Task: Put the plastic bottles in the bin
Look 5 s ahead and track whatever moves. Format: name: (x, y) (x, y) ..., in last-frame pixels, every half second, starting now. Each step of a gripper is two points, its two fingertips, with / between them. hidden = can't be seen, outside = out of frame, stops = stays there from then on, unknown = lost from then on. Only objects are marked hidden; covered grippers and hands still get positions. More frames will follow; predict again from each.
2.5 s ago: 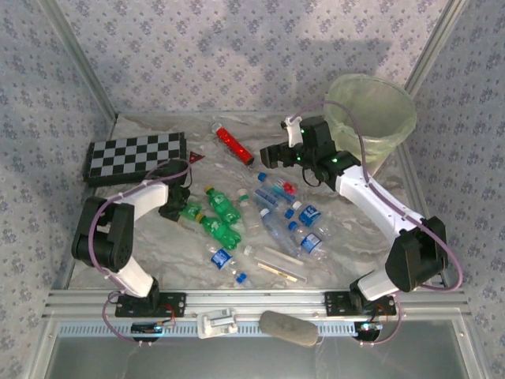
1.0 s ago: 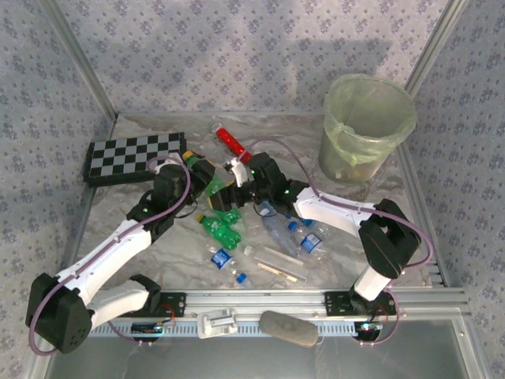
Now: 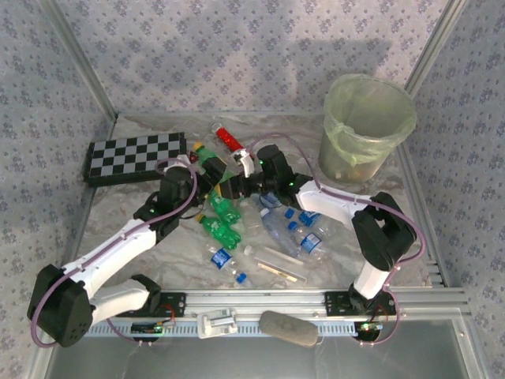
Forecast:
green bottle with yellow cap: (213, 163) (244, 144) (312, 97) (366, 96) (364, 119) hidden (346, 122) stops
robot's left gripper: (210, 182)/(223, 163) (192, 161)/(207, 143) (204, 168)/(221, 152) (218, 164)/(239, 155) (216, 166)/(238, 157) (214, 169)/(236, 160) (205, 167)/(227, 157) (184, 175)/(205, 160) (167, 180)/(186, 163) (167, 183)/(187, 166) (170, 184)/(189, 167)
robot's right gripper: (217, 189)/(225, 184) (250, 163)/(259, 161) (310, 114)/(326, 112) (360, 119)/(377, 122) (362, 121)/(379, 127) (357, 106)/(382, 114) (295, 138)/(318, 134) (273, 179)/(292, 171) (275, 185)/(291, 175) (276, 188)/(291, 178) (277, 189)/(292, 179)

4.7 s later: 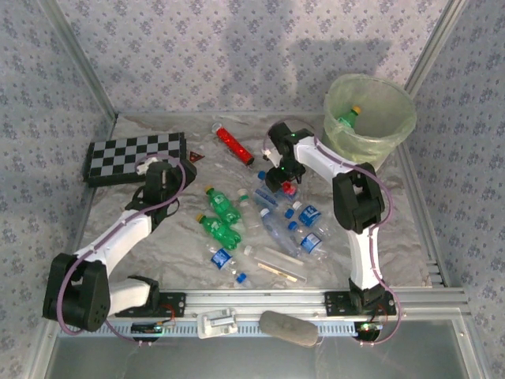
blue-capped bottle with red flower label: (280, 186) (283, 182) (279, 164) (273, 141) (308, 104) (370, 99) (368, 114) (354, 134) stops
robot's left gripper: (168, 184)/(188, 166) (171, 185)/(189, 167) (171, 185)/(190, 167) (176, 185)/(195, 168) (194, 179)/(215, 165) (201, 180)/(223, 168) (201, 181)/(223, 169) (202, 180)/(225, 168) (202, 178)/(224, 166) (177, 183)/(198, 167) (168, 191)/(187, 172)
robot's right gripper: (275, 188)/(291, 178) (277, 191)/(292, 181) (280, 188)/(291, 181) (271, 153)/(283, 146) (301, 111)/(317, 106) (365, 96)/(383, 98) (363, 110)/(380, 114) (359, 97)/(388, 105) (324, 109)/(355, 108) (263, 164)/(284, 155) (255, 195)/(273, 183)

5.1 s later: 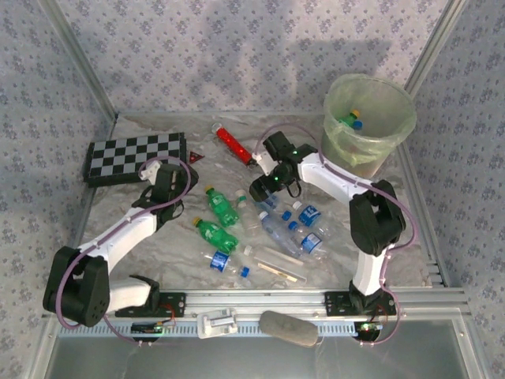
blue-capped soda water bottle: (269, 201) (269, 201) (270, 199) (268, 194) (297, 145) (330, 101) (368, 87) (366, 113) (353, 124) (346, 125) (343, 125)
robot's left gripper: (168, 191)/(187, 172) (169, 192)/(188, 173) (169, 192)/(188, 173) (172, 191)/(192, 172) (186, 187)/(206, 172) (197, 178)/(220, 167) (204, 180)/(228, 171) (204, 180)/(228, 172) (202, 180)/(226, 172) stops
robot's right gripper: (256, 196)/(274, 184) (259, 206)/(275, 192) (263, 207)/(274, 196) (261, 192)/(270, 185) (273, 142)/(284, 136) (325, 99)/(340, 95) (363, 81)/(379, 81) (360, 107)/(378, 109) (353, 97)/(383, 100) (307, 130)/(338, 124) (286, 192)/(312, 183)

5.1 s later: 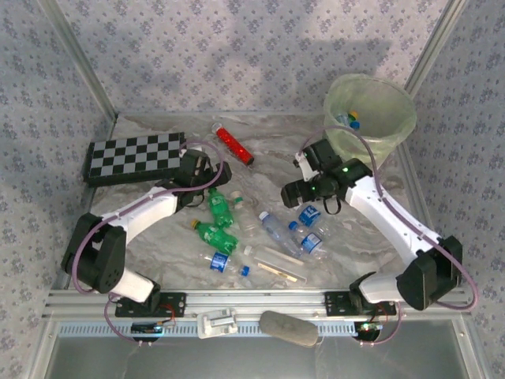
white-capped bottle with blue label: (312, 218) (312, 218) (313, 217) (315, 214) (318, 181) (322, 122) (360, 93) (363, 102) (365, 120) hidden hidden
robot's left gripper: (200, 178)/(225, 170) (200, 178)/(225, 170) (200, 178)/(225, 170) (200, 178)/(225, 170) (196, 177)/(220, 168) (194, 173)/(217, 163) (193, 173)/(217, 162) (193, 173)/(217, 162) (193, 174)/(217, 164) (193, 178)/(217, 168) (186, 181)/(209, 169)
robot's right gripper: (288, 198)/(315, 189) (304, 217)/(329, 211) (305, 221)/(327, 215) (307, 219)/(326, 213) (305, 198)/(321, 193) (308, 121)/(325, 118) (351, 86)/(369, 87) (353, 94)/(370, 96) (349, 95)/(379, 100) (326, 106)/(358, 104) (275, 171)/(299, 161)

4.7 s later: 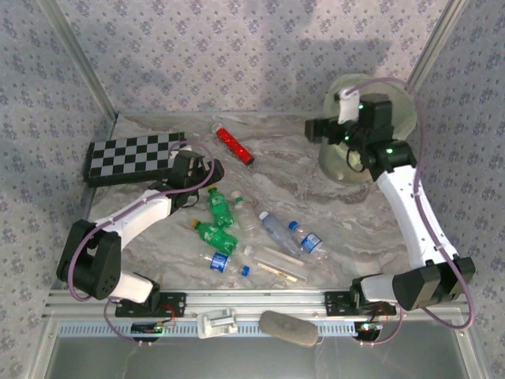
clear bottle with green neck band: (245, 214) (245, 214) (245, 214) (245, 214) (245, 214) (245, 214) (246, 198) (259, 149) (311, 100) (361, 86) (368, 101)
robot's left gripper: (193, 178)/(216, 167) (185, 182)/(208, 170) (183, 184)/(206, 171) (181, 188)/(203, 174) stops
robot's right gripper: (309, 123)/(338, 117) (271, 179)/(292, 169) (242, 206)/(260, 199) (236, 207)/(256, 199) (235, 215)/(254, 208) (237, 219)/(254, 212) (239, 212)/(253, 208) (249, 163)/(262, 161) (287, 105)/(302, 104) (352, 85)/(369, 87) (359, 100)/(375, 103)

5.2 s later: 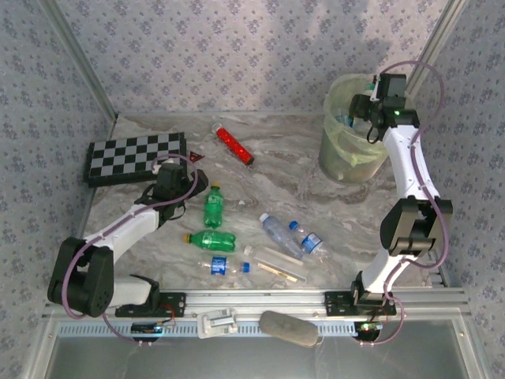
clear bottle with green neck band: (365, 109) (371, 125) hidden (372, 123) stops
green bottle with yellow cap: (213, 206) (212, 206) (211, 206) (211, 206) (212, 206) (212, 205) (217, 186) (235, 167) (245, 166) (251, 165) (257, 164)
robot's left gripper: (178, 190)/(201, 177) (178, 193)/(201, 180) (190, 197)/(216, 189) (198, 212)/(225, 210) (197, 213)/(223, 212) (203, 212)/(219, 211) (209, 198)/(222, 197) (230, 176)/(242, 178) (241, 176)/(252, 179) (241, 174)/(254, 177) (232, 171)/(252, 175)
robot's right gripper: (358, 105)/(377, 109) (353, 91)/(383, 97) (303, 113)/(332, 110) (267, 158)/(291, 155) (260, 162)/(284, 160) (260, 162)/(285, 160) (257, 160)/(280, 159) (249, 158)/(266, 157) (241, 160)/(254, 161) (238, 163)/(246, 164) (245, 160)/(255, 161)

